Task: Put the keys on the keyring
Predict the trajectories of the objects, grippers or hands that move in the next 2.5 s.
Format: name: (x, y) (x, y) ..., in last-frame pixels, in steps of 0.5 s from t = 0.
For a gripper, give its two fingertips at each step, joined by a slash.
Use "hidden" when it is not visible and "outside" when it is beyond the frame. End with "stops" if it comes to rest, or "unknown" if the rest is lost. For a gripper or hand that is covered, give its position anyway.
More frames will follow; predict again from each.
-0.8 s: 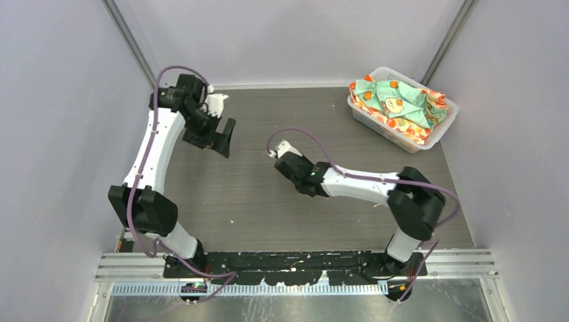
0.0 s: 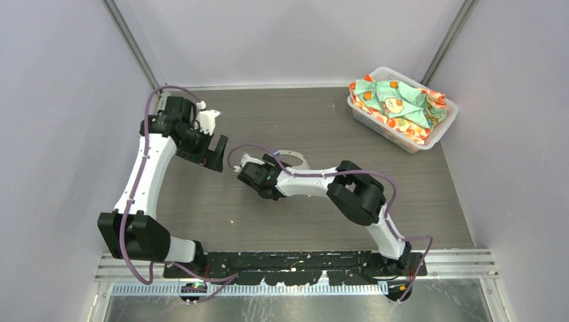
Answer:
robot's left gripper: (199, 160)/(222, 169) (195, 157)/(218, 163) (202, 178)/(224, 181) (200, 161)/(223, 163) (203, 150)/(226, 152) (203, 152)/(226, 155)
robot's right gripper: (280, 179)/(288, 165) (290, 170)/(312, 154) (371, 153)/(396, 162) (386, 154)/(409, 165) (382, 152)/(405, 161) (381, 151)/(404, 160)

